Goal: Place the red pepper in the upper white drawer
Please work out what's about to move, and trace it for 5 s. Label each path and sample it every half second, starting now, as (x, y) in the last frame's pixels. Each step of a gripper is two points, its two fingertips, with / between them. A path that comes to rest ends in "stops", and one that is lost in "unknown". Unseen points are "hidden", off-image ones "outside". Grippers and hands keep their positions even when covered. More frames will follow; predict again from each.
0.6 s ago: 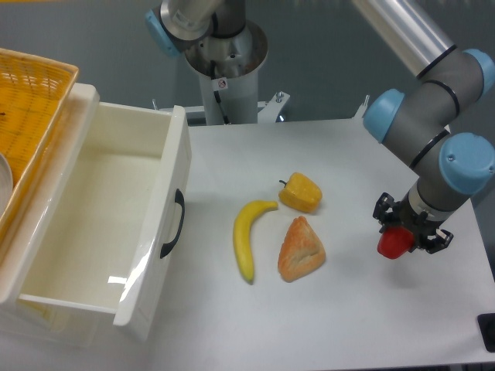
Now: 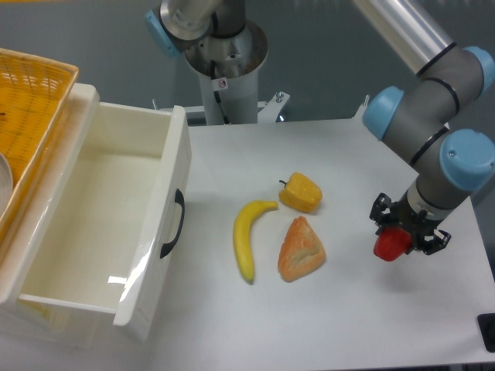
red bell pepper: (392, 243) (364, 224) (336, 204) (265, 195) (195, 185) (145, 182) (112, 184) (103, 188) (102, 199) (105, 209) (107, 215)
gripper: (394, 248)/(388, 244) (375, 232)/(369, 228) (335, 209)/(329, 205) (278, 206)/(271, 202) (192, 187)/(186, 182) (140, 197)/(135, 191) (111, 194)/(107, 188) (102, 196)/(98, 190) (98, 213)/(95, 206) (103, 220)/(100, 213) (103, 230)/(100, 222)

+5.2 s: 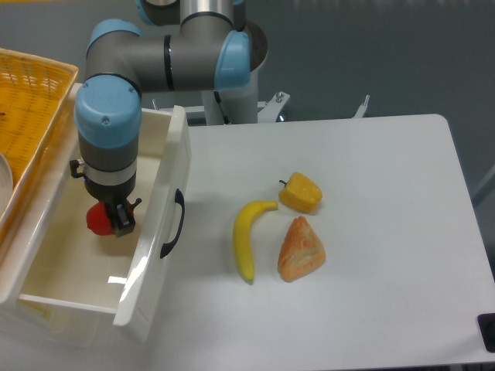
gripper: (105, 231)/(100, 221) (108, 241)/(95, 213) (110, 248)/(92, 208) (108, 250)/(89, 209) (107, 242)/(86, 201) (133, 237)/(103, 196) (228, 234)/(182, 200) (330, 236)/(278, 212) (373, 241)/(325, 222) (395, 247)/(354, 224) (396, 246)/(358, 221)

